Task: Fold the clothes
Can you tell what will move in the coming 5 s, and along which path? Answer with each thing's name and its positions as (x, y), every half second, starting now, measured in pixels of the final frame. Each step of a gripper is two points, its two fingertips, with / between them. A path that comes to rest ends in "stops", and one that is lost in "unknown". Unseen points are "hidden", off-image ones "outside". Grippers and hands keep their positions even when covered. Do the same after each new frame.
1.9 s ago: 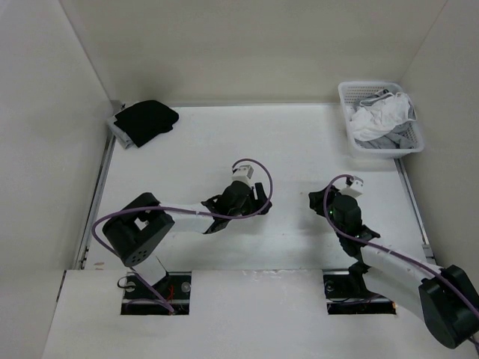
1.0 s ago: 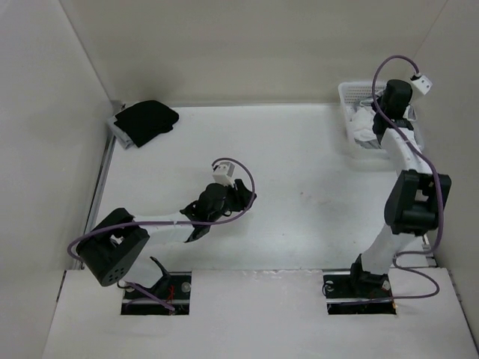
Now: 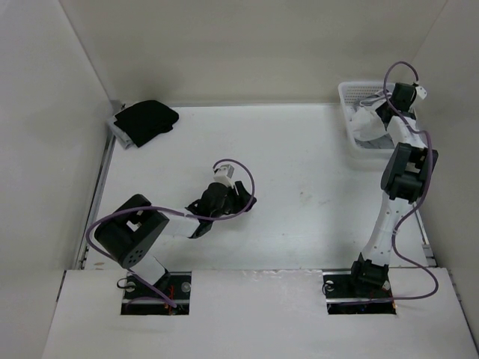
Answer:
white camisole: (376, 119) (366, 103) (321, 137) (267, 213) (263, 221) (263, 221) (263, 221) (262, 215) (260, 203) (256, 201) (253, 200)
robot's left gripper: (246, 199)/(256, 199) (246, 198)/(256, 198) (218, 174)/(228, 171) (190, 181)/(199, 176) (224, 215)/(228, 215) (217, 236)/(227, 235) (226, 237)/(230, 236) (223, 222)/(225, 222) (209, 190)/(211, 189) (204, 199)/(206, 199) (198, 209)/(200, 208)
robot's right gripper: (384, 112)/(384, 112) (393, 74)/(393, 74) (354, 60)/(354, 60) (269, 148)/(271, 149) (275, 185)/(275, 185) (287, 203)/(290, 203) (289, 216)/(294, 218) (293, 217)/(293, 217) (306, 182)/(306, 182) (292, 137)/(294, 137) (284, 198)/(287, 199)

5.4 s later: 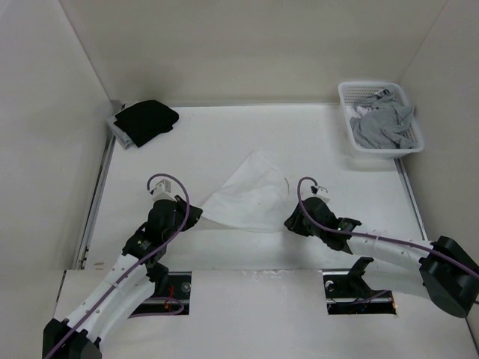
white camisole: (251, 198) (253, 190) (257, 180) (254, 166) (244, 131) (243, 172) (247, 223) (250, 211) (253, 200) (254, 196) (254, 196)
robot's left gripper: (199, 210)/(201, 209) (199, 209)/(201, 208) (169, 142)/(170, 141) (177, 137)/(179, 136) (179, 102)/(180, 100) (190, 191)/(191, 190) (200, 224)/(201, 223) (203, 161)/(205, 159) (197, 176)/(205, 171) (198, 205)/(206, 201) (201, 205)/(204, 203)
robot's right gripper: (285, 222)/(289, 224) (288, 223)/(288, 223) (335, 152)/(335, 152) (315, 146)/(315, 146) (306, 101)/(306, 101) (292, 216)/(292, 216) (285, 248)/(285, 248) (310, 179)/(310, 179) (300, 180)/(301, 180) (297, 219)/(301, 221) (296, 218)/(296, 218)

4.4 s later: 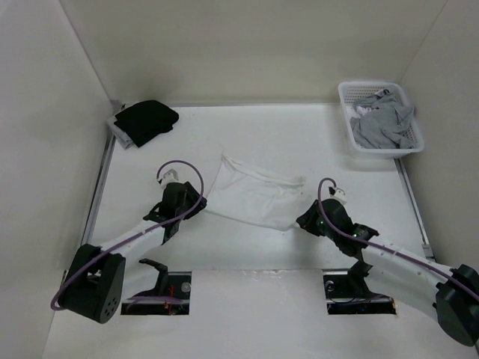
white camisole: (254, 196) (254, 196) (250, 199) (249, 205) stops
robot's left gripper: (196, 205)/(205, 199) (200, 206)/(205, 203) (194, 202)/(195, 201) (189, 213)/(194, 209) (192, 219)/(197, 215) (199, 178)/(206, 174) (215, 166)/(224, 161) (213, 165)/(221, 160) (216, 162)/(223, 159) stops
robot's right gripper: (297, 219)/(300, 220) (294, 219)/(299, 221) (293, 217)/(293, 217) (287, 235)/(293, 237) (284, 236)/(289, 238) (307, 198)/(307, 198) (301, 186)/(304, 188) (296, 186)/(300, 187) (295, 188)/(301, 190) (295, 183)/(303, 186) (294, 181)/(299, 183)

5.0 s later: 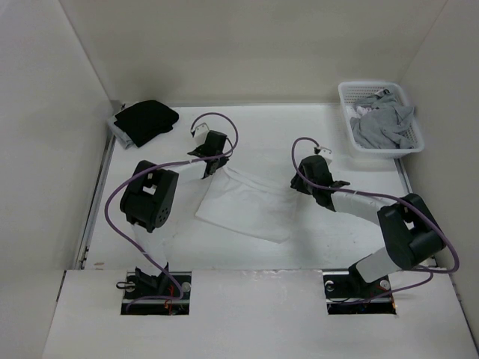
white camisole: (249, 205) (249, 204) (254, 178) (252, 176) (251, 162) (257, 122) (251, 180) (242, 213) (241, 202) (240, 193) (239, 191)
robot's left gripper: (219, 161)/(221, 160) (218, 163)/(219, 162) (186, 134)/(188, 133) (179, 125)/(180, 124) (192, 91)/(193, 90) (196, 107)/(197, 106) (198, 196)/(200, 196) (193, 207)/(195, 207) (189, 174)/(190, 173) (190, 161)/(195, 156) (185, 193)/(190, 189)
robot's right gripper: (293, 180)/(299, 183) (298, 179)/(298, 179) (320, 153)/(320, 153) (328, 143)/(328, 143) (304, 96)/(304, 96) (318, 108)/(318, 108) (297, 212)/(297, 212) (291, 226)/(291, 226) (292, 176)/(292, 176) (284, 164)/(286, 165) (290, 185)/(290, 185)

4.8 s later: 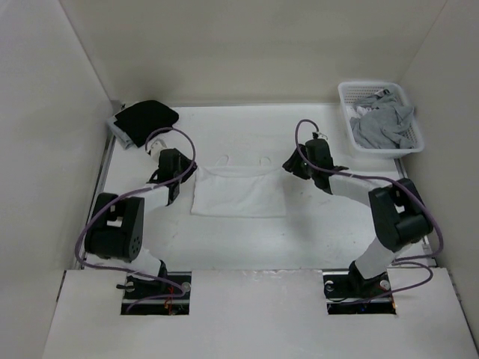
white camisole: (239, 191) (239, 191) (239, 191) (239, 191) (239, 191) (239, 191) (236, 205) (238, 216) (245, 211) (245, 199) (245, 204)
robot's left gripper: (188, 168)/(194, 162) (185, 206)/(191, 201) (189, 212)/(194, 208) (190, 211)/(193, 209) (190, 211)/(193, 209) (191, 211)/(193, 209) (190, 201)/(192, 200) (173, 194)/(175, 193) (197, 181)/(199, 180) (195, 180)/(197, 179) (192, 207)/(194, 205)
robot's right gripper: (284, 165)/(291, 168) (291, 205)/(293, 205) (287, 211)/(291, 212) (284, 211)/(287, 213) (284, 214)/(290, 216) (284, 213)/(284, 213) (286, 211)/(286, 211) (298, 222)/(298, 222) (297, 185)/(297, 185) (296, 186)/(296, 186) (289, 219)/(289, 219)

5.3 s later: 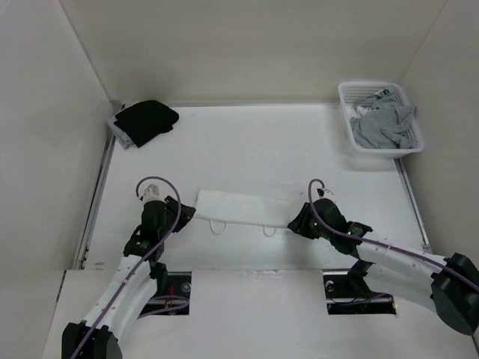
white camisole: (245, 209) (245, 209) (240, 208) (239, 208) (242, 208) (262, 209) stops
robot's left gripper: (188, 213)/(193, 208) (208, 200)/(213, 197) (199, 196)/(203, 193) (195, 188)/(200, 183) (195, 187)/(200, 183) (207, 193)/(212, 189) (210, 191)/(215, 187) (216, 194)/(221, 190) (243, 199)/(248, 199) (238, 199)/(242, 199) (226, 203)/(234, 202)
robot's right gripper: (289, 225)/(293, 227) (284, 202)/(284, 202) (292, 198)/(292, 198) (282, 215)/(290, 219) (278, 215)/(278, 215) (296, 203)/(296, 203) (244, 192)/(248, 192) (249, 197)/(249, 197) (249, 186)/(249, 186) (247, 185)/(247, 185) (247, 182)/(247, 182)

